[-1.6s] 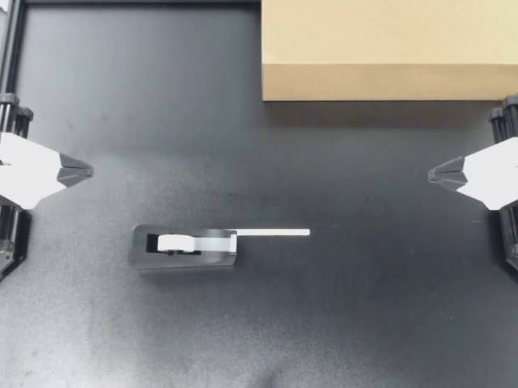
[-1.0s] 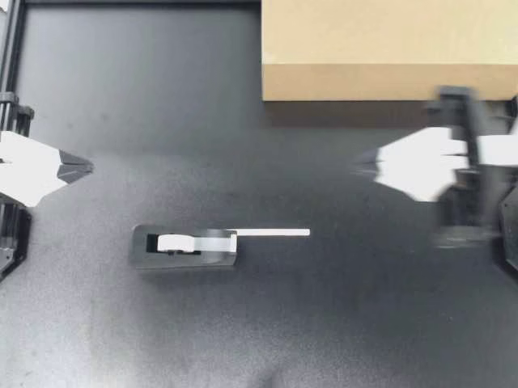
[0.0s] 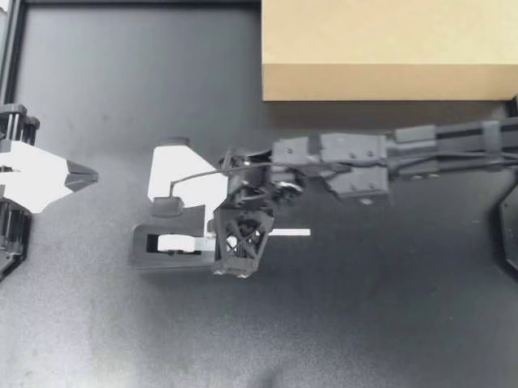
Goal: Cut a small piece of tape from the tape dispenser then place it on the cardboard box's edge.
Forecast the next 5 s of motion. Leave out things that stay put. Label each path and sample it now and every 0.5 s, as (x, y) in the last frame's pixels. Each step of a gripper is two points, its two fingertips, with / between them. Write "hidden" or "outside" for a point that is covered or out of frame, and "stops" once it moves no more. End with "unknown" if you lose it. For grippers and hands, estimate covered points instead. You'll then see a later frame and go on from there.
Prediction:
small piece of translucent tape: (217, 243) (217, 243) (217, 243) (217, 243) (218, 244) (222, 245) (229, 245) (237, 245) (245, 240) (255, 231) (264, 223)
robot's left gripper: (81, 176)/(81, 176) (81, 177)/(81, 177) (82, 179)/(82, 179) (82, 180)/(82, 180) (83, 180)/(83, 180) (83, 180)/(83, 180) (83, 181)/(83, 181) (83, 181)/(83, 181) (83, 181)/(83, 181) (85, 182)/(85, 182) (107, 169)/(103, 209)
robot's right gripper: (208, 231)/(208, 231) (209, 218)/(209, 217) (204, 233)/(209, 208) (208, 247)/(213, 225) (211, 251)/(216, 232) (211, 250)/(213, 241) (209, 243)/(210, 241) (217, 244)/(217, 241) (245, 244)/(246, 242) (253, 243)/(254, 241) (264, 228)/(265, 226)

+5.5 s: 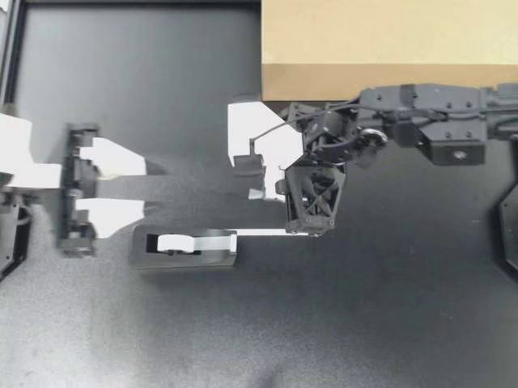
small piece of translucent tape: (264, 195) (240, 188) hidden hidden hidden (248, 138) (256, 100) (267, 53) (269, 57) stops
robot's left gripper: (153, 171)/(152, 210) (196, 172)/(196, 210) (206, 173)/(207, 210) (207, 189)/(207, 190) (206, 190)/(206, 191) (214, 175)/(214, 175) (258, 83)/(259, 84) (252, 58)/(252, 58) (252, 63)/(252, 63) (251, 60)/(252, 61) (246, 62)/(249, 63)
robot's right gripper: (268, 194)/(268, 190) (244, 185)/(244, 181) (230, 179)/(230, 176) (230, 181)/(229, 178) (232, 200)/(230, 160) (268, 168)/(271, 131) (319, 87)/(326, 69) (302, 51)/(303, 49) (284, 49)/(285, 47) (283, 50)/(284, 48) (272, 47)/(273, 45)

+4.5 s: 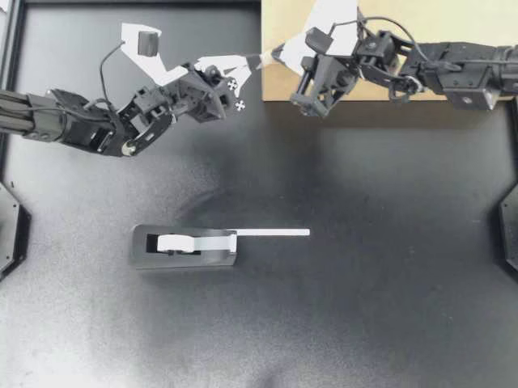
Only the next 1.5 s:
robot's left gripper: (251, 60)/(252, 61) (246, 62)/(249, 63) (233, 72)/(248, 78) (230, 128)/(240, 155)
robot's right gripper: (283, 50)/(284, 48) (272, 47)/(273, 45) (273, 38)/(274, 37) (272, 97)/(273, 95)

